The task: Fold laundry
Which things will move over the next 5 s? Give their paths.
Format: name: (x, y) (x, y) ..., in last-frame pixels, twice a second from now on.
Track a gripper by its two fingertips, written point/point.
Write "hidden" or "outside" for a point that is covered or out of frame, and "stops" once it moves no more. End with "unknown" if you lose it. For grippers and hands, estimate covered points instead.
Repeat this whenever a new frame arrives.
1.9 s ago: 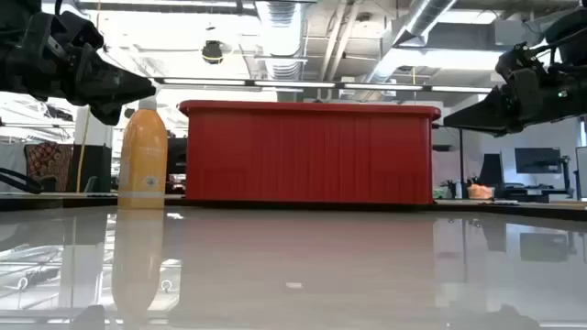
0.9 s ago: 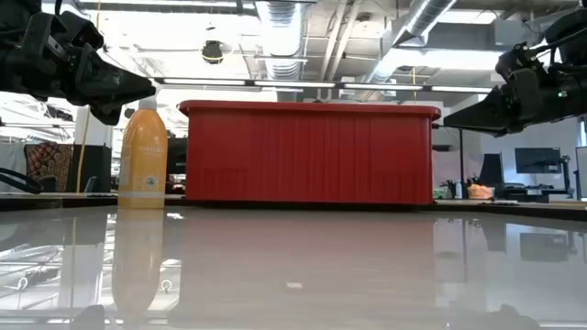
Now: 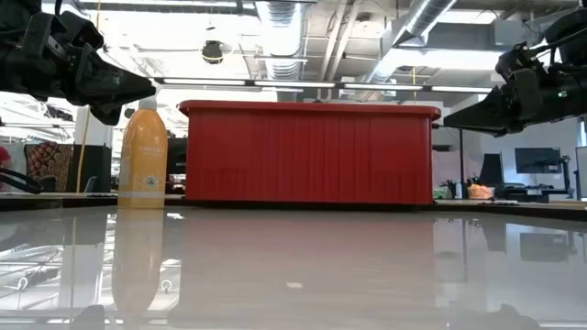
dark blue jeans: hidden hidden hidden hidden hidden hidden hidden hidden (304, 75) (269, 86) (297, 112)
robot's left gripper: (152, 91)/(149, 86) (155, 94)/(153, 87) (159, 102)/(160, 93) (207, 1)/outside (299, 23)/(302, 20) (312, 86)/(319, 87) (309, 113)/(315, 114) (317, 78)/(317, 77) outside outside outside
robot's right gripper: (441, 133)/(441, 135) (441, 133)/(441, 135) (441, 133)/(441, 135) (438, 79)/(437, 86) (445, 47)/(442, 58) (444, 50)/(442, 61) (435, 69)/(434, 79) (433, 72)/(432, 82) (437, 58)/(434, 68) (473, 9)/(465, 23) (478, 9)/(468, 23)

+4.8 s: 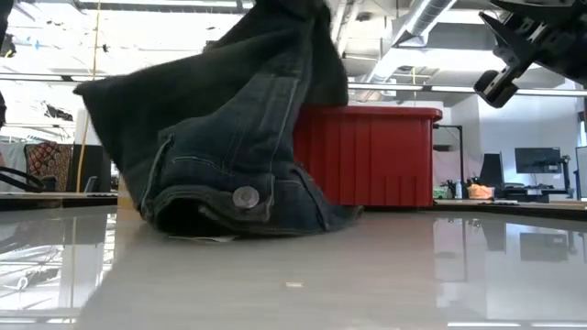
dark blue jeans: (229, 130) (397, 84) (378, 125) (325, 175) (322, 180) (318, 185) (314, 186) (307, 183) (299, 179) stops
robot's left gripper: (306, 7)/(306, 6) outside (331, 59)/(331, 57) (147, 136)/(146, 133) (58, 182)/(55, 179) (85, 179)/(84, 175) outside outside (60, 3)/outside (291, 6)/outside (311, 59)/(306, 69)
robot's right gripper: (477, 11)/(467, 24) (490, 0)/(480, 15) (507, 2)/(495, 17) (460, 50)/(454, 63) (419, 95)/(420, 103) (374, 118)/(379, 121) (371, 121)/(376, 123) (377, 95)/(380, 99) (393, 76)/(394, 82) (402, 76)/(402, 83) (410, 67)/(409, 76)

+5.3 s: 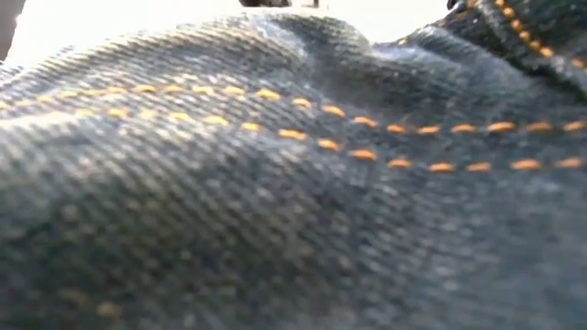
dark blue jeans: (298, 179) (298, 179) (298, 179) (298, 179) (298, 179) (298, 179) (298, 179) (298, 179) (275, 188) (362, 174) (347, 179)
robot's left gripper: (311, 80)/(304, 91) (302, 79)/(302, 80) (264, 45)/(264, 45) (315, 65)/(312, 70) (319, 63)/(307, 79) (335, 75)/(322, 93) (320, 80)/(319, 81) (248, 39)/(248, 39) (183, 13)/(183, 13) outside (170, 12)/(170, 12)
robot's right gripper: (413, 67)/(411, 76) (413, 70)/(412, 80) (385, 73)/(381, 87) (396, 70)/(391, 86) (404, 72)/(399, 89) (412, 78)/(406, 94) (423, 74)/(414, 93) (380, 168)/(380, 168) (561, 220)/(560, 220) (580, 128)/(579, 129) (485, 115)/(484, 116)

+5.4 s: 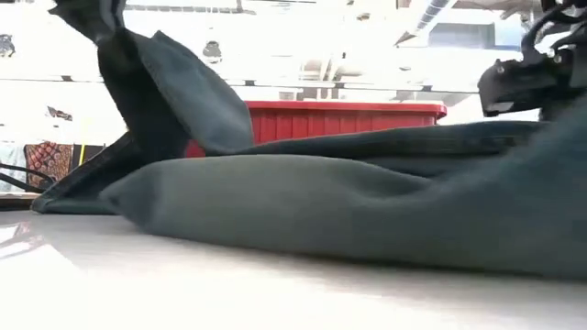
dark blue jeans: (335, 183) (323, 188) (312, 193) (307, 182) (308, 176) (313, 188) (316, 197) (316, 195) (316, 187) (311, 184) (310, 183)
robot's left gripper: (127, 66)/(127, 66) (124, 85)/(124, 85) outside outside outside outside (247, 13)/outside (314, 127)/(319, 93) (322, 124)/(331, 93) (383, 100)/(395, 63) (417, 98)/(426, 47)
robot's right gripper: (574, 249)/(573, 249) (553, 226)/(551, 228) (546, 222)/(545, 223) (541, 217)/(539, 220) (523, 207)/(522, 211) (470, 73)/(468, 80) (520, 148)/(529, 155) (567, 221)/outside (491, 170)/(491, 172) (484, 103)/(482, 107) (486, 104)/(484, 108)

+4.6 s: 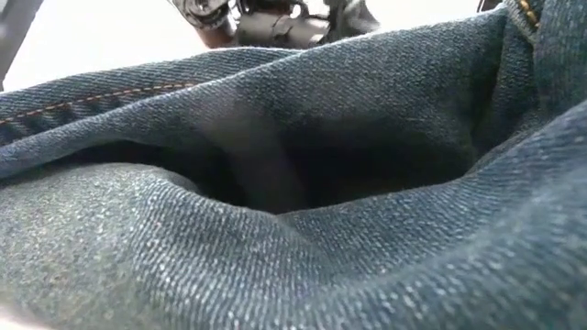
dark blue jeans: (310, 183) (310, 183) (310, 183) (310, 183) (295, 167) (295, 167) (295, 167) (295, 167) (303, 174) (353, 151) (358, 160)
robot's left gripper: (403, 78)/(411, 34) (412, 109)/(424, 60) (420, 91)/(426, 47) (366, 144)/(366, 143) (317, 178)/(317, 177) (322, 174)/(321, 173) (322, 174)/(321, 173) (322, 175)/(321, 173) (324, 33)/(324, 32) outside outside
robot's right gripper: (486, 106)/(484, 109) (485, 102)/(483, 106) (464, 73)/(462, 77) (497, 87)/(490, 111) (473, 151)/(495, 180) (548, 156)/(551, 186) (523, 161)/(504, 171) (493, 205)/(474, 203) (411, 86)/(410, 87) outside outside

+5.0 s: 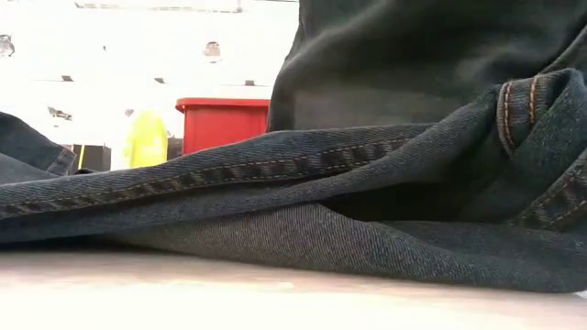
dark blue jeans: (358, 160) (358, 160) (358, 156) (355, 155) (343, 143) (316, 115) (206, 115) (188, 133) (165, 124) (179, 133) (188, 133)

